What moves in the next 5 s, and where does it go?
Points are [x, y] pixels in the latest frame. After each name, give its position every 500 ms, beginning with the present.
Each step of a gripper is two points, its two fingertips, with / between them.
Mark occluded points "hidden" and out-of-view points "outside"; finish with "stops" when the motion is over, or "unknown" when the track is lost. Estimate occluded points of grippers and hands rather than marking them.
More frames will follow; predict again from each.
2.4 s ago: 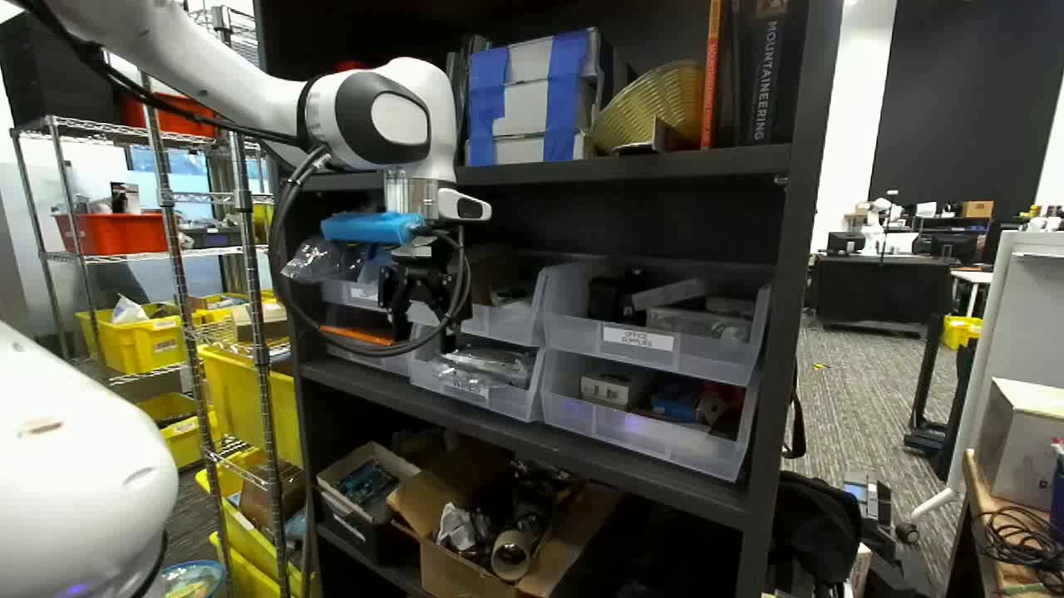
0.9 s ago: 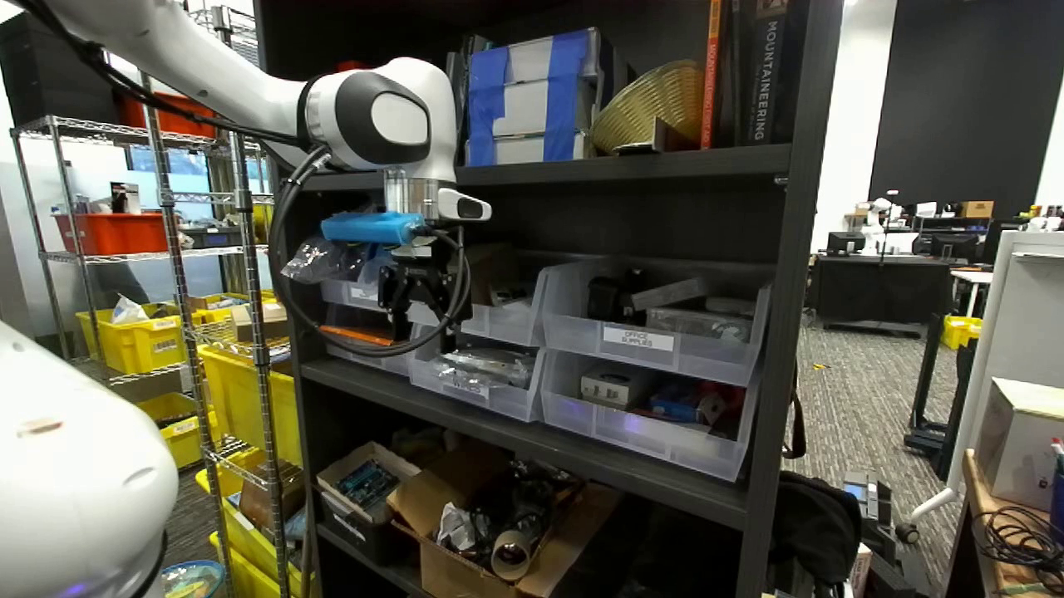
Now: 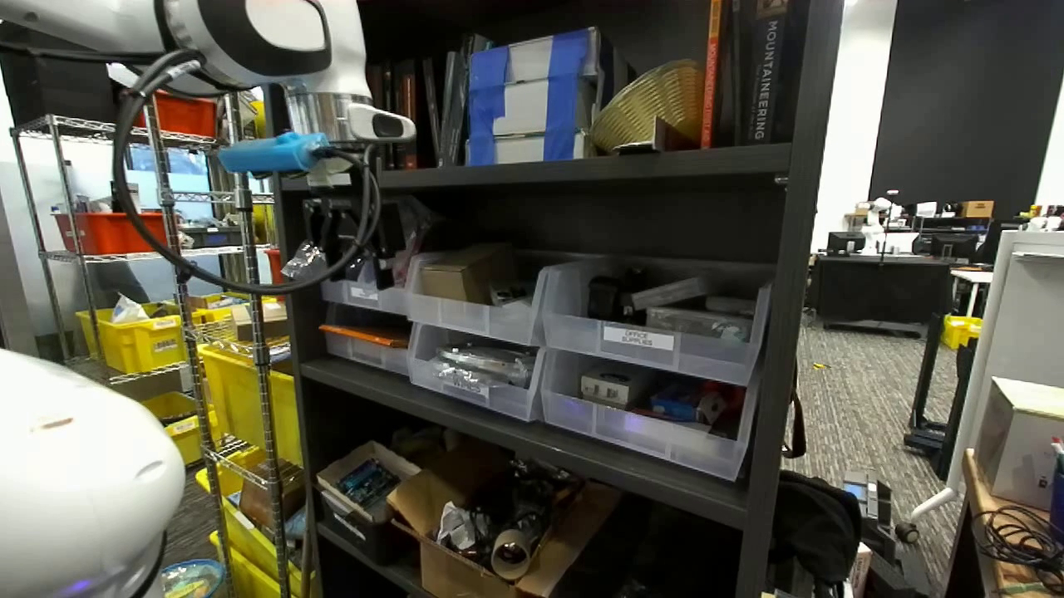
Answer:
black robot gripper: [384, 287]/[329, 281] [378, 230]/[331, 227] [387, 173]/[341, 174] [389, 167]/[343, 168] [391, 162]/[344, 164] [389, 152]/[343, 155] [383, 139]/[339, 142] [371, 132]/[328, 136] stops

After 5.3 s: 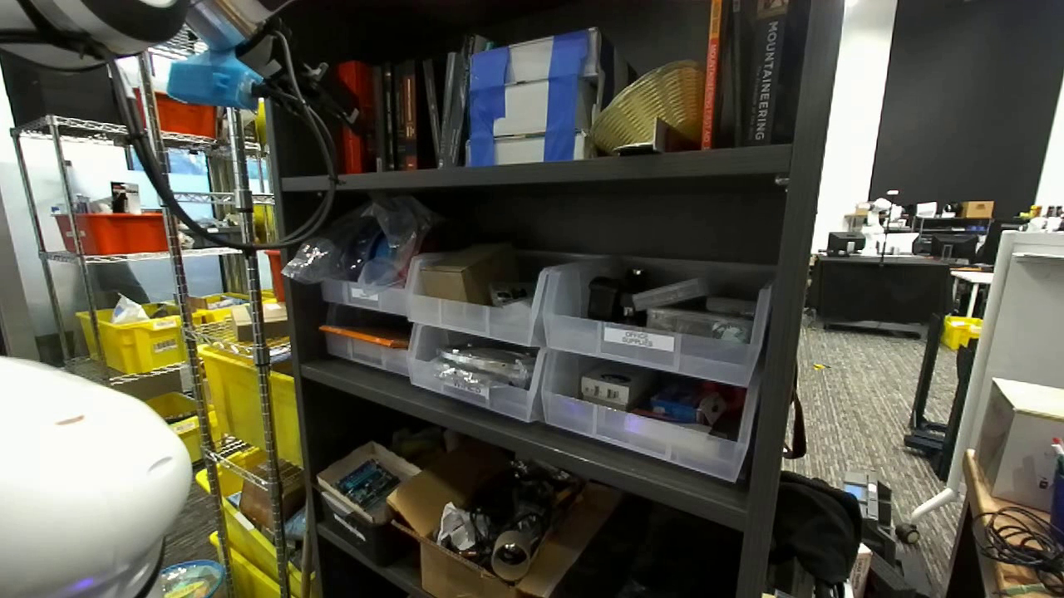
black robot gripper: [364, 128]/[322, 133] [356, 151]/[314, 155] [336, 172]/[294, 174] [322, 200]/[282, 199] [327, 237]/[290, 231] [344, 249]/[311, 242] [372, 248]/[341, 242] [403, 239]/[372, 233] [416, 226]/[386, 223] [433, 238]/[403, 234] [468, 248]/[439, 243]

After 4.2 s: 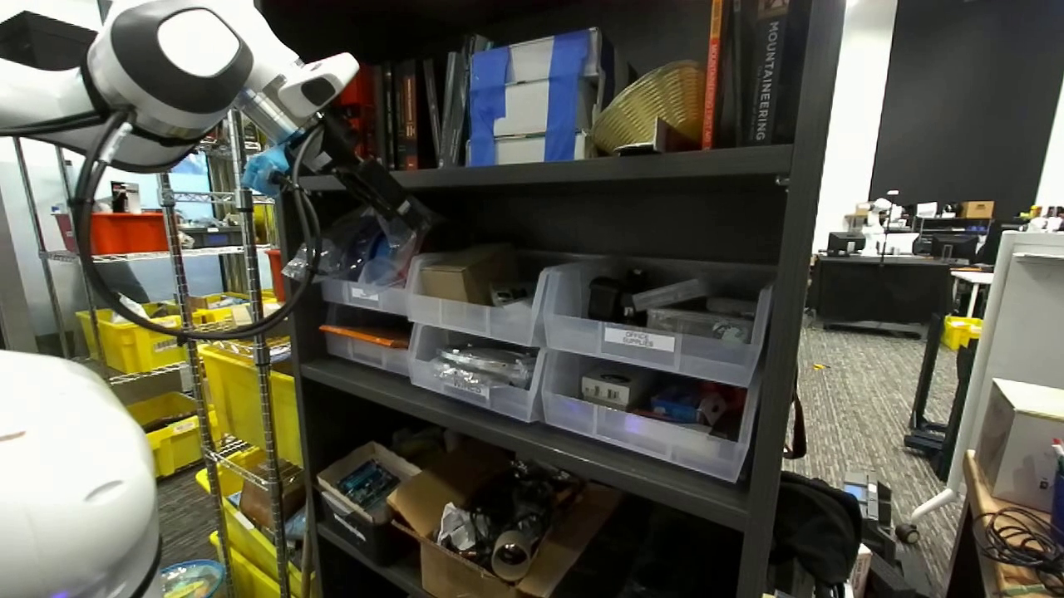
black robot gripper: [416, 226]/[386, 223] [445, 246]/[415, 241] [484, 248]/[456, 243] [518, 252]/[490, 247] [542, 255]/[513, 250] [562, 258]/[532, 253] [587, 281]/[556, 275] [591, 286]/[561, 280] [597, 271]/[566, 268] [620, 281]/[586, 277] [637, 303]/[600, 296]

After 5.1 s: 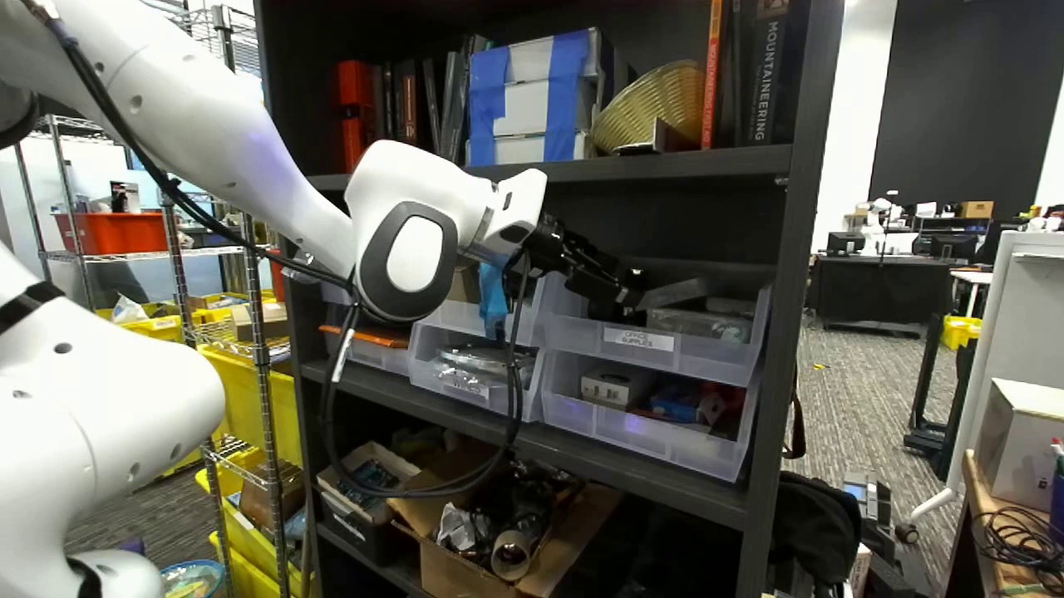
black robot gripper: [638, 306]/[602, 299] [628, 296]/[593, 291] [637, 287]/[602, 282] [639, 287]/[604, 282] [645, 302]/[610, 294] [644, 296]/[609, 289] [650, 294]/[614, 287] [668, 296]/[629, 291] [672, 291]/[632, 286] [675, 307]/[636, 300] [677, 315]/[639, 307]

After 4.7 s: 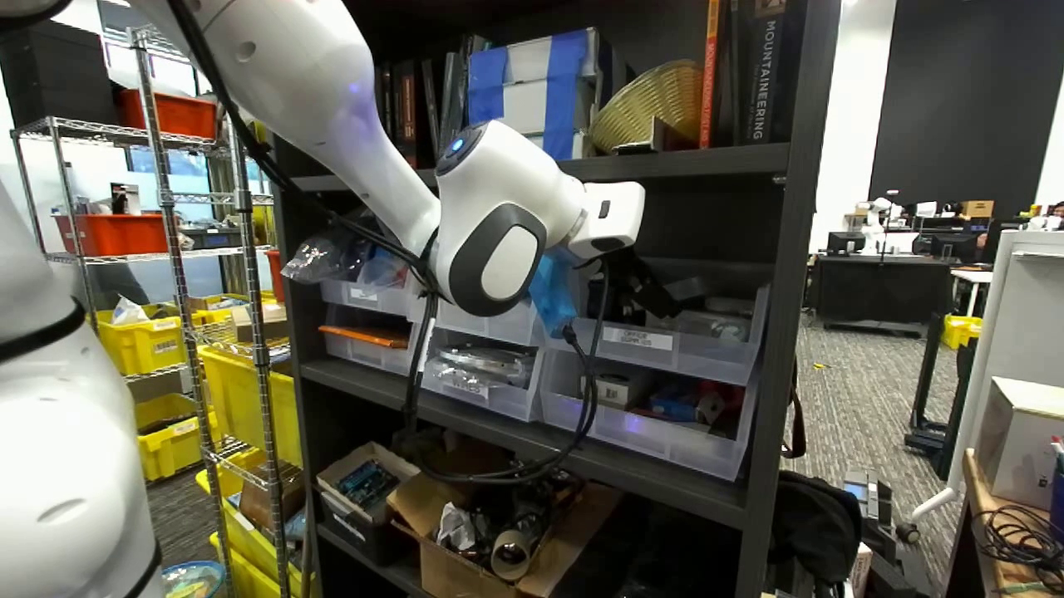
black robot gripper: [677, 316]/[638, 307] [677, 314]/[640, 307] [677, 313]/[641, 306] [679, 308]/[644, 301] [673, 291]/[641, 288] [673, 299]/[650, 298] [678, 295]/[661, 293] [683, 279]/[671, 277] [688, 262]/[680, 261] [681, 265]/[673, 264] [674, 268]/[665, 266]

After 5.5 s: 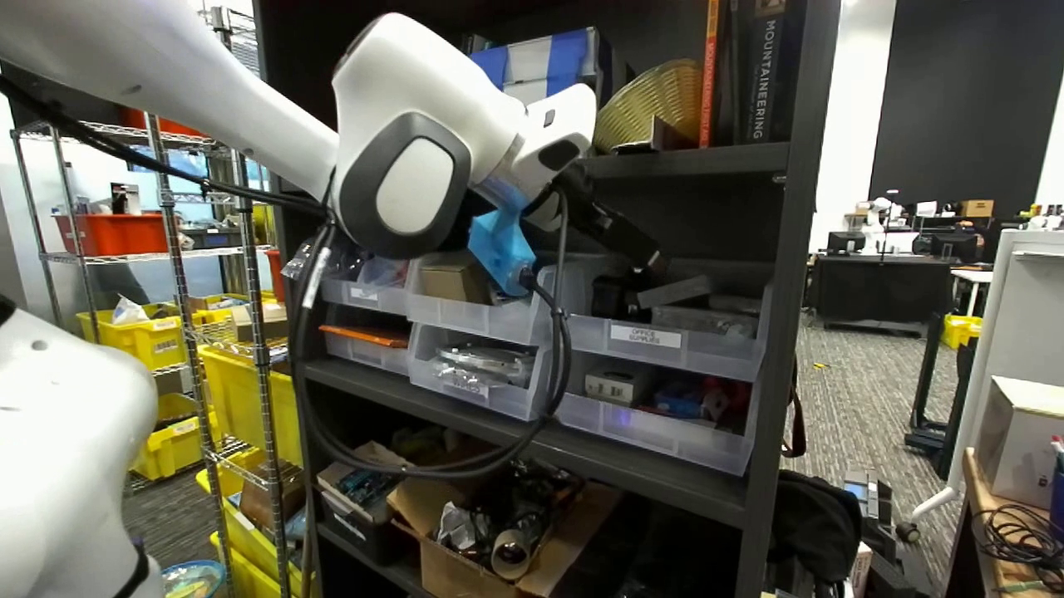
black robot gripper: [667, 271]/[658, 269] [619, 200]/[611, 201] [572, 130]/[565, 134] [538, 64]/[531, 70] [557, 35]/[551, 40] [570, 48]/[563, 53] [577, 41]/[570, 46] [585, 36]/[579, 41] [613, 53]/[606, 59] [633, 71]/[626, 76] [642, 91]/[634, 96]

